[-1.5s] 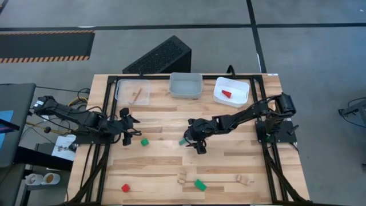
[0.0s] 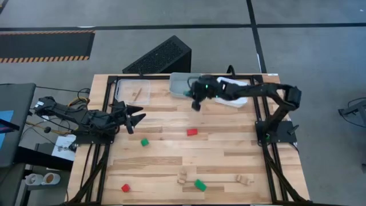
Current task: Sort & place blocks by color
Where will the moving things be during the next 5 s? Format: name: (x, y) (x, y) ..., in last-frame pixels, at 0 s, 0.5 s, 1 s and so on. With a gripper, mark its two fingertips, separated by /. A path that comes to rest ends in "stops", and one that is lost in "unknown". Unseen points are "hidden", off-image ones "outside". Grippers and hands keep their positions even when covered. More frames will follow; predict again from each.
robot's left gripper: (143, 108)/(146, 114) (143, 109)/(146, 114) (143, 109)/(146, 114) (143, 108)/(146, 113) (148, 114)/(150, 120) (154, 128)/(156, 134) (152, 135)/(154, 142) (145, 143)/(146, 150) (138, 169)/(138, 178) (127, 183)/(125, 193) (128, 180)/(124, 190)
robot's right gripper: (186, 95)/(187, 93) (187, 88)/(188, 87) (185, 88)/(187, 84) (185, 93)/(187, 86) (183, 111)/(184, 105) (185, 118)/(184, 112) (190, 118)/(190, 112) (195, 117)/(194, 112) (194, 117)/(194, 112) (194, 121)/(193, 116) (194, 121)/(193, 115)

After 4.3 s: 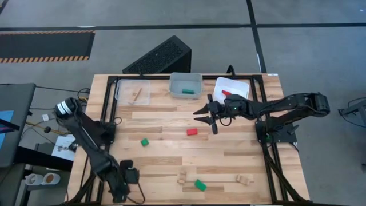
red cube: hidden hidden hidden hidden hidden (160, 142) (167, 127) (183, 108) (199, 99) (199, 96) (188, 98)
robot's left gripper: (132, 182)/(130, 192) (126, 182)/(123, 191) (127, 182)/(122, 191) (130, 184)/(124, 192) (129, 183)/(126, 186) (157, 155)/(156, 159) (170, 119)/(170, 123) (186, 108)/(186, 112) (205, 98)/(205, 102) (202, 96)/(201, 99) (188, 94)/(188, 98)
robot's right gripper: (194, 119)/(193, 114) (194, 121)/(193, 116) (194, 121)/(193, 116) (194, 121)/(193, 116) (194, 121)/(193, 115) (201, 122)/(200, 117) (199, 118)/(199, 112) (200, 117)/(200, 111) (211, 118)/(212, 112) (209, 106)/(211, 101) (201, 105)/(201, 100)

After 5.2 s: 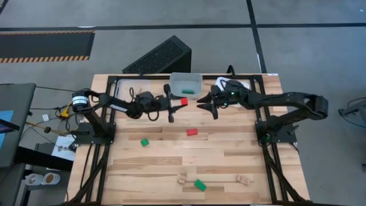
red cube: (184, 101) (180, 107) (179, 110) (179, 113) (180, 117) (182, 118) (185, 106) (198, 92) (216, 82) hidden (225, 98)
robot's left gripper: (187, 99)/(187, 103) (182, 106)/(183, 110) (182, 108)/(183, 112) (182, 111)/(183, 115) (182, 114)/(183, 118) (185, 116)/(186, 120) (183, 111)/(185, 119) (168, 98)/(173, 108) (166, 97)/(172, 106) (167, 100)/(172, 109) (167, 101)/(172, 110)
robot's right gripper: (196, 106)/(197, 102) (188, 108)/(188, 104) (182, 111)/(182, 107) (180, 114)/(180, 109) (181, 115)/(181, 110) (180, 122)/(178, 116) (180, 114)/(180, 112) (193, 92)/(195, 90) (220, 91)/(225, 88) (221, 99)/(227, 94) (227, 137)/(228, 131)

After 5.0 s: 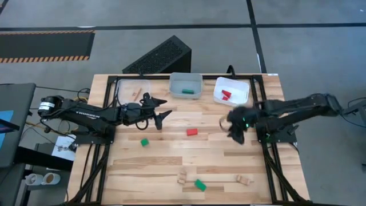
natural wooden block: (244, 180) (244, 180) (244, 180) (244, 180) (244, 180) hidden hidden hidden hidden (199, 143) (187, 128)
robot's left gripper: (167, 101)/(172, 110) (169, 110)/(172, 119) (170, 121)/(171, 131) (170, 134)/(169, 146) (173, 137)/(172, 148) (173, 135)/(173, 147) (173, 135)/(173, 146) (173, 135)/(173, 146) (173, 134)/(173, 146) (173, 132)/(173, 143) (172, 128)/(174, 139)
robot's right gripper: (227, 137)/(228, 131) (229, 161)/(230, 155) (229, 177)/(231, 171) (228, 175)/(230, 169) (236, 178)/(238, 174) (248, 184)/(251, 177) (246, 188)/(252, 175) (247, 185)/(250, 176) (233, 173)/(235, 169) (206, 154)/(207, 149) (184, 134)/(185, 129)

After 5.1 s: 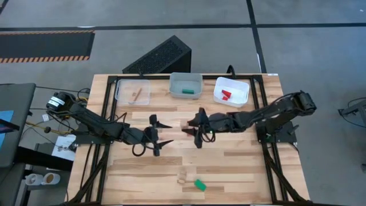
natural wooden block: (184, 124) (185, 125) (184, 127) (181, 128) (176, 130) (171, 132) hidden hidden hidden (141, 97) hidden
robot's left gripper: (173, 127)/(174, 139) (173, 124)/(175, 135) (171, 120)/(173, 131) (172, 123)/(172, 134) (173, 124)/(173, 136) (173, 131)/(172, 136) (163, 115)/(165, 119) (139, 89)/(142, 90) (134, 87)/(140, 89) (151, 82)/(155, 87) (163, 98)/(165, 104)
robot's right gripper: (182, 130)/(183, 126) (184, 132)/(185, 127) (184, 132)/(186, 127) (177, 136)/(178, 131) (169, 139)/(170, 134) (169, 139)/(170, 133) (178, 137)/(180, 128) (181, 125)/(183, 118) (184, 120)/(186, 114) (183, 119)/(184, 114) (179, 124)/(179, 118)

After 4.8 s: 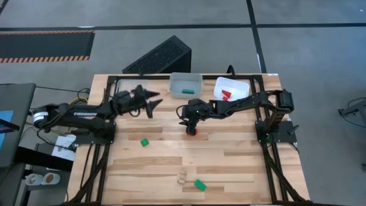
green cube: (145, 142) (145, 142) (145, 142) (145, 142) (145, 142) hidden hidden (144, 141) (154, 128) (168, 105) (181, 85)
robot's left gripper: (160, 93)/(163, 98) (164, 100)/(166, 106) (165, 103)/(166, 109) (166, 106)/(167, 112) (166, 108)/(167, 114) (154, 130)/(156, 136) (144, 135)/(148, 144) (142, 135)/(146, 144) (153, 131)/(154, 134) (171, 92)/(173, 96) (183, 82)/(186, 86)
robot's right gripper: (179, 124)/(180, 119) (179, 129)/(179, 124) (181, 138)/(181, 132) (192, 136)/(193, 130) (193, 146)/(193, 141) (196, 148)/(195, 142) (194, 149)/(194, 143) (194, 149)/(194, 144) (193, 149)/(192, 143) (200, 151)/(198, 143) (200, 151)/(198, 144)

